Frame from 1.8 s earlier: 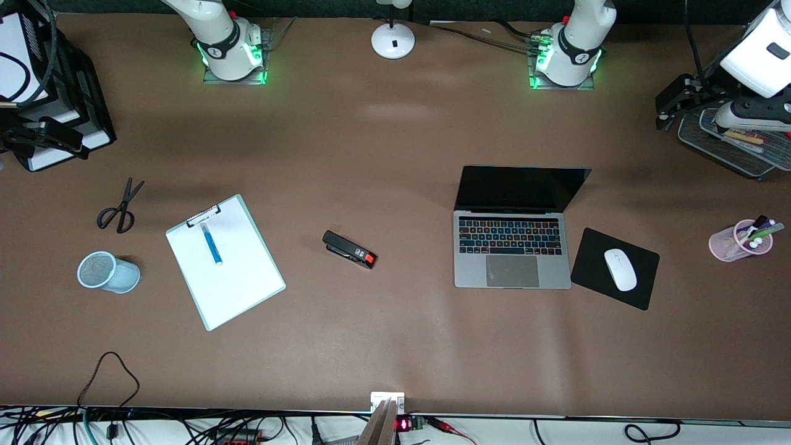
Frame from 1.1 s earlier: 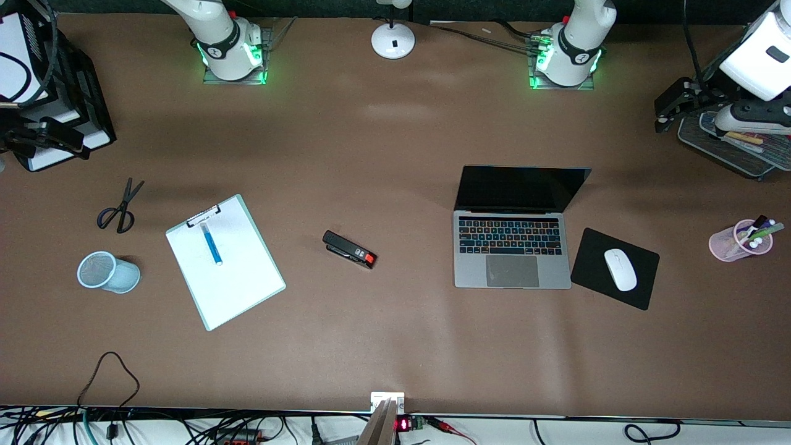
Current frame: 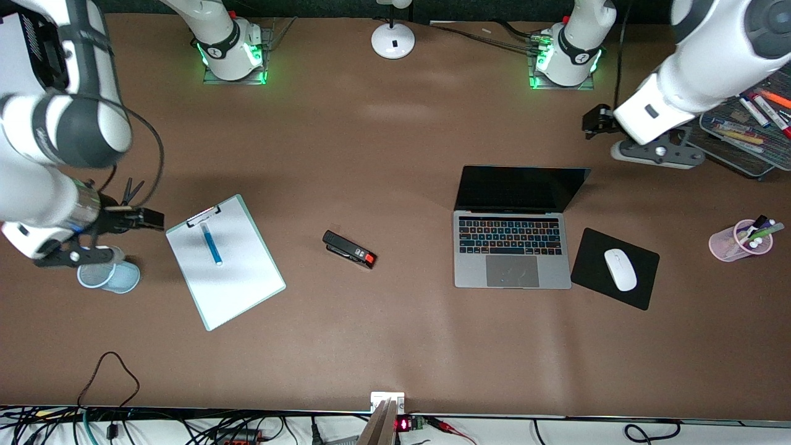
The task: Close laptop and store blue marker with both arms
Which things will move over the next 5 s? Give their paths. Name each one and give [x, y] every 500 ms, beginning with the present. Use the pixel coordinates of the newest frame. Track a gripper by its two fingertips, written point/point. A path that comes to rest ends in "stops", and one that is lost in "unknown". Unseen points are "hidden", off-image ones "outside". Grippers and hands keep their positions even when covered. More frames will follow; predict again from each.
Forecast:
grey laptop: [515, 227] [515, 227] [515, 227] [515, 227] [515, 227] [515, 227] [515, 230] [515, 234] [514, 240] [513, 246] [512, 250]
robot's left gripper: [588, 135]/[633, 141] [555, 133]/[598, 137] [543, 131]/[582, 135] [522, 141]/[560, 142] [509, 149]/[545, 149] [504, 160]/[539, 161] [501, 168]/[536, 169] [499, 178]/[534, 178] [497, 191]/[532, 191] [498, 200]/[532, 200] [501, 213]/[536, 212]
robot's right gripper: [118, 231]/[160, 228] [157, 256]/[194, 248] [178, 271]/[213, 259] [193, 270]/[224, 259] [201, 268]/[228, 257] [205, 268]/[229, 258] stops

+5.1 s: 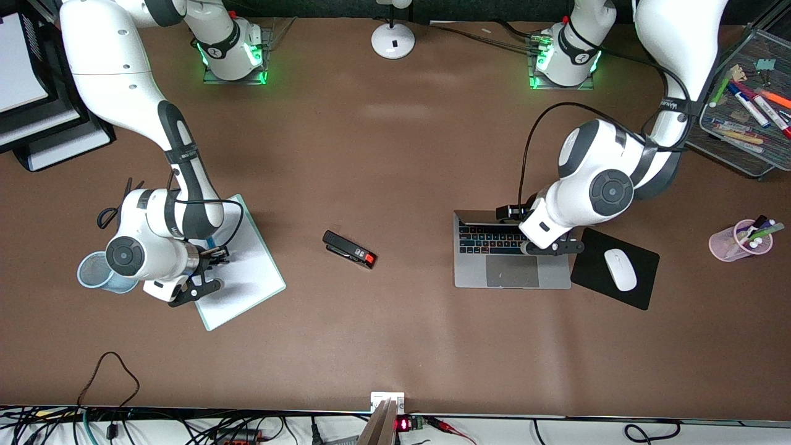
blue marker: [211, 244] [211, 244] [211, 244] [183, 244] [155, 245] [118, 249] [82, 254] [69, 259] [75, 262] [84, 263] [89, 263]
robot's left gripper: [501, 216]/[536, 215] [499, 231]/[532, 229] [498, 241]/[531, 239] [497, 249]/[529, 246] [499, 255]/[530, 253] [501, 259]/[531, 257] [510, 268]/[542, 265] [532, 262]/[567, 258] [582, 244]/[624, 243] [614, 214]/[660, 213] [625, 190]/[673, 188]
robot's right gripper: [210, 266]/[226, 260] [211, 265]/[222, 261] [212, 265]/[217, 262] [199, 278]/[205, 275] [156, 278]/[164, 273] [106, 282]/[113, 276] [89, 264]/[93, 256] [77, 260]/[82, 252] [86, 268]/[90, 261] [95, 267]/[98, 260] [101, 266]/[105, 260]

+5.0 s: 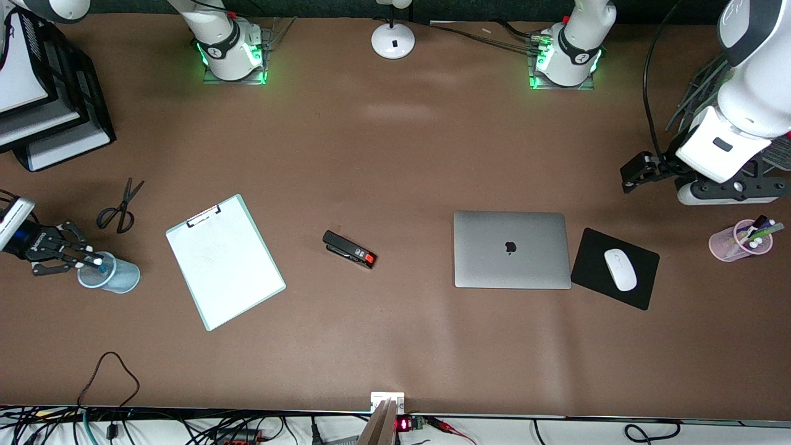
blue marker: [89, 263] [94, 263] [101, 266] [110, 269] stops
robot's left gripper: [625, 189]/[674, 187] [628, 178]/[678, 176] [634, 169]/[685, 167] [639, 155]/[691, 152] [640, 144]/[694, 143] [647, 136]/[702, 135] stops
robot's right gripper: [102, 266]/[105, 260] [105, 266]/[109, 260] [103, 269]/[110, 257] [76, 274]/[96, 239] [39, 262]/[63, 221] [56, 260]/[81, 216] [107, 252]/[140, 217] [104, 218]/[145, 206] [64, 195]/[113, 194] [47, 185]/[96, 185] [35, 179]/[85, 180]

